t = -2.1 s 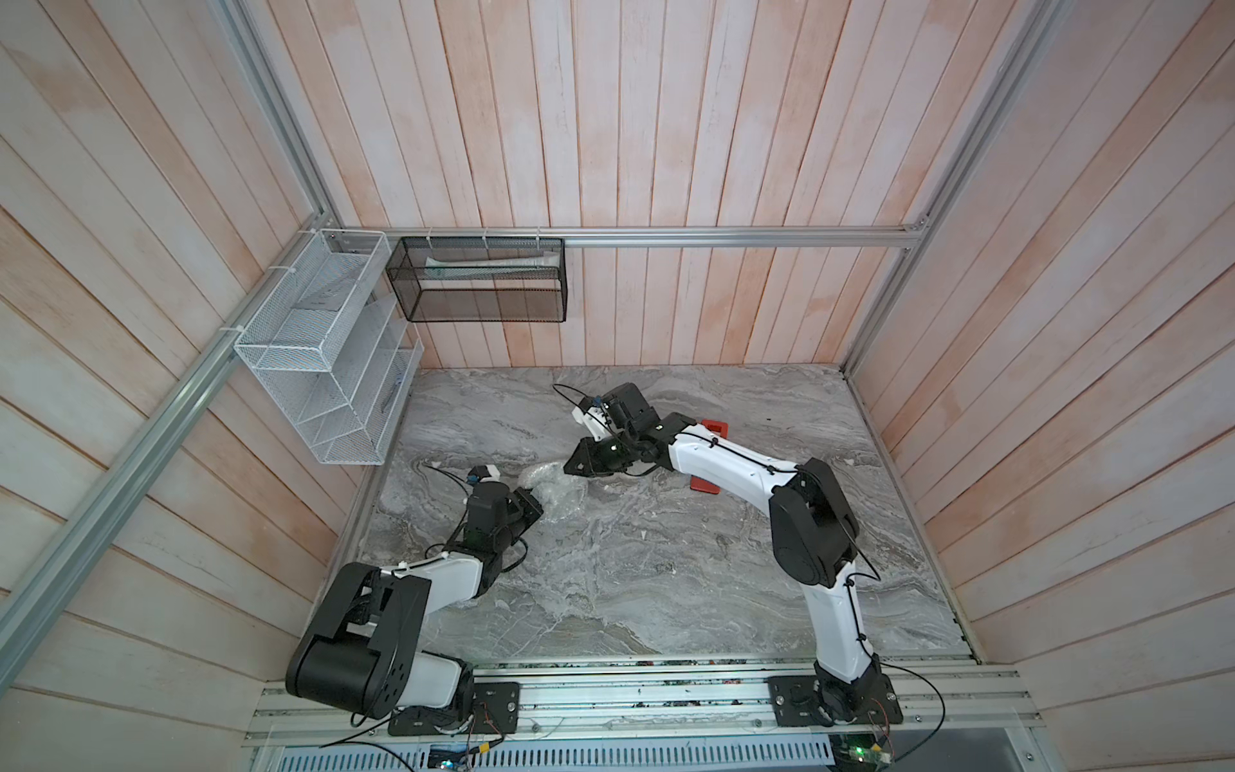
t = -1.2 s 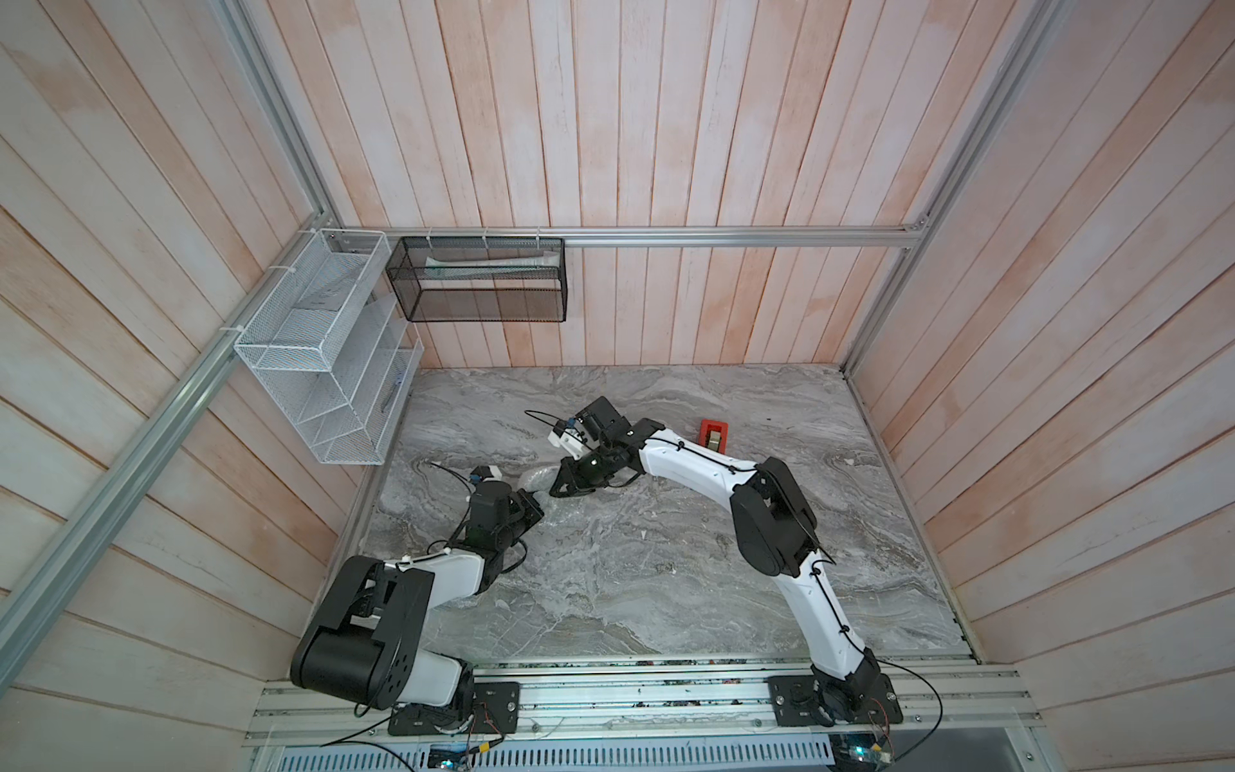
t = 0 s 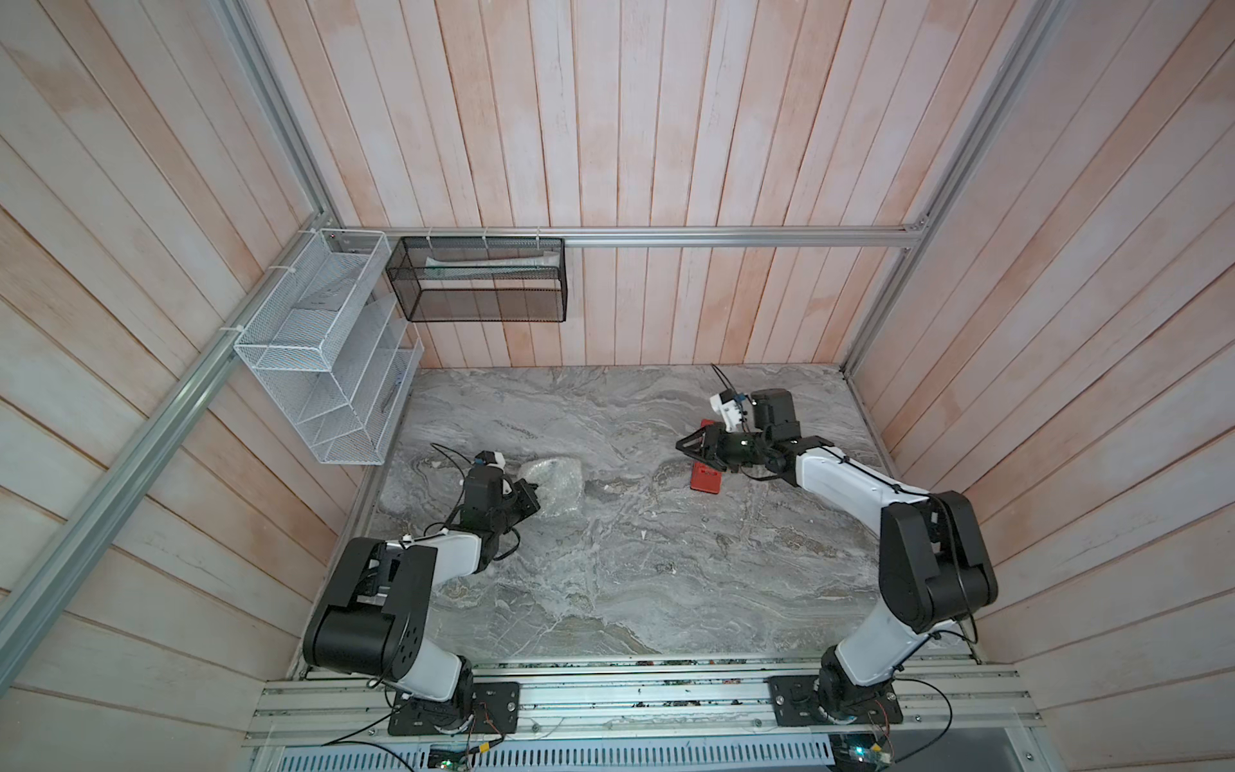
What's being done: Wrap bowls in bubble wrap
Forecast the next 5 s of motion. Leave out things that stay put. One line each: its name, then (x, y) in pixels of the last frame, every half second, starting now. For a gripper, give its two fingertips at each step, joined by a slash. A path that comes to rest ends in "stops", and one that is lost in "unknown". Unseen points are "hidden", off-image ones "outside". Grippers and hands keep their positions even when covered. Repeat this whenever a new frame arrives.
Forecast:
bubble-wrapped bowl: (552, 486) (558, 492) (562, 494) (562, 494) (563, 494) (574, 502) (578, 503) (582, 497) (584, 493) stops
robot's left gripper: (534, 490)/(537, 488) (540, 498)/(543, 497) (543, 500)/(546, 498) (544, 499)/(547, 498) (544, 501)/(548, 499) (557, 508)/(560, 507) (561, 511)/(565, 510) (564, 505)/(568, 503) (567, 493)/(570, 492) stops
robot's right gripper: (677, 445)/(684, 451) (720, 448)/(730, 458) (712, 455)/(721, 465) (706, 457)/(711, 463) (708, 457)/(708, 457) (716, 424)/(716, 424) (716, 419)/(716, 419) (707, 450)/(707, 450) (702, 487)/(702, 487) (699, 499)/(699, 499) (701, 500)/(701, 500)

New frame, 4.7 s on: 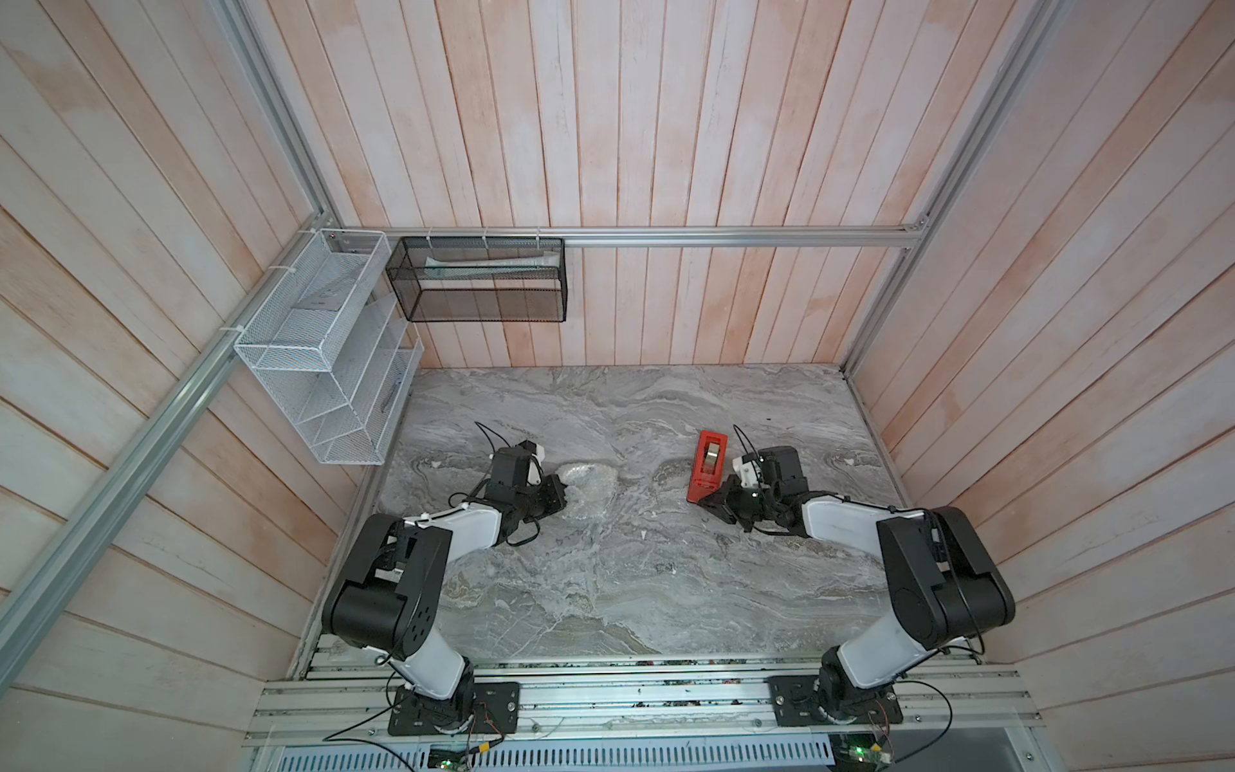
red tape dispenser: (706, 467) (703, 458) (700, 449) (700, 442) (700, 442) hidden (700, 442) stops
robot's right gripper: (700, 503)/(700, 503) (702, 498)/(702, 498) (699, 484)/(699, 484) (700, 483)/(701, 483) (646, 464)/(646, 464) (609, 491)/(609, 492) (593, 511)/(593, 511) (587, 510)/(587, 510) stops

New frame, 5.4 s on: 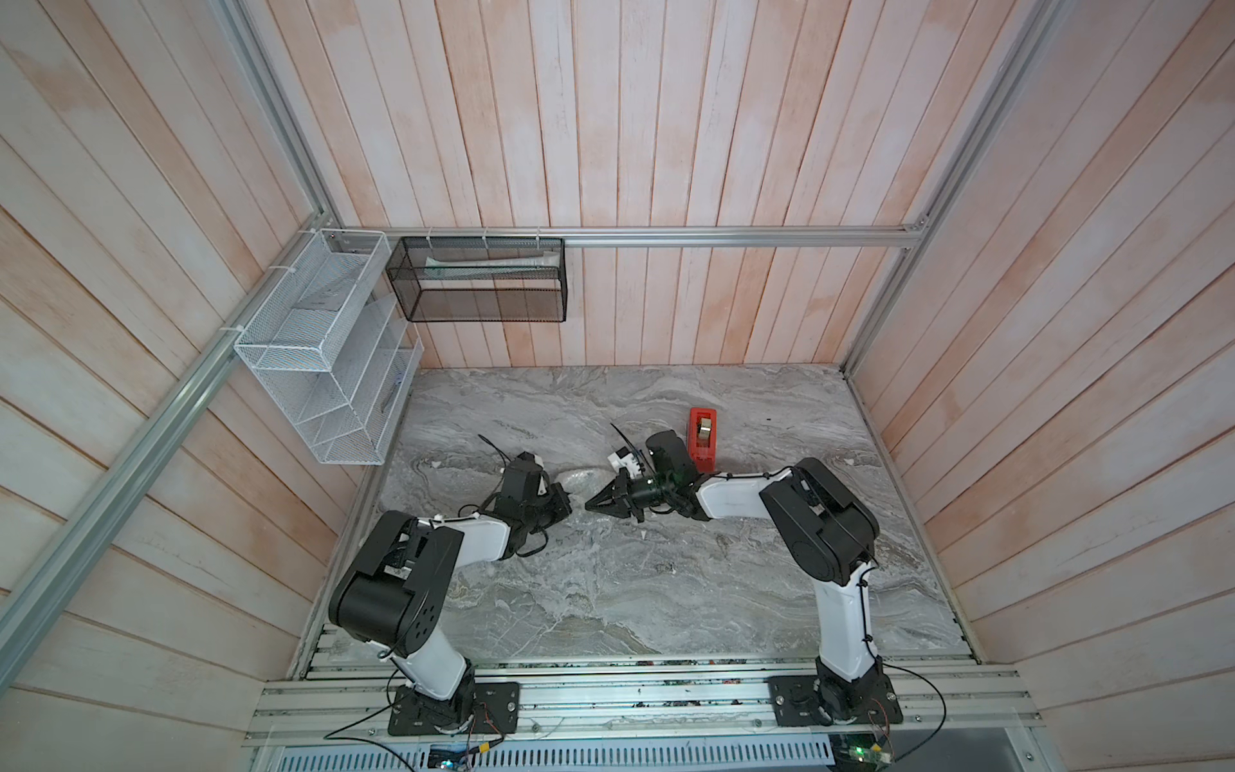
bubble-wrapped bowl: (583, 494) (583, 494) (583, 490) (583, 488) (578, 484) (572, 479) (569, 474) (567, 471) stops
robot's left gripper: (569, 500)/(572, 498) (570, 500)/(573, 498) (568, 495)/(576, 490) (564, 488)/(578, 479) (562, 487)/(580, 476) (538, 485)/(559, 469) (531, 486)/(563, 470) (553, 494)/(585, 486) (562, 498)/(591, 491) (565, 491)/(588, 482) (568, 489)/(585, 482)

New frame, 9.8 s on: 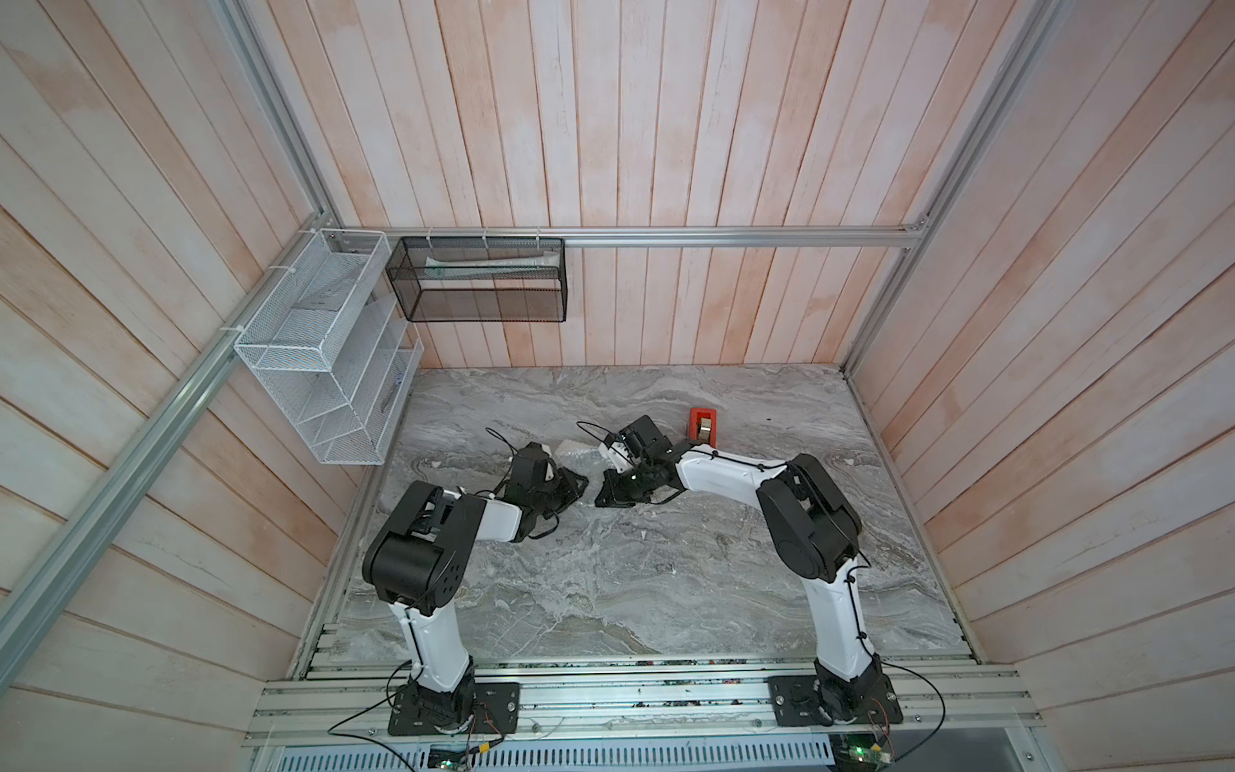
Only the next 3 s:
robot's left gripper: (578, 487)/(586, 480) (570, 476)/(584, 464) (552, 473)/(577, 451) (454, 471)/(489, 443) (404, 512)/(450, 484) (420, 498)/(468, 481) (447, 474)/(494, 468)
robot's right gripper: (596, 507)/(597, 507) (608, 498)/(608, 498) (657, 473)/(663, 477) (738, 431)/(754, 439) (799, 448)/(843, 466) (806, 472)/(854, 486) (798, 469)/(845, 480)

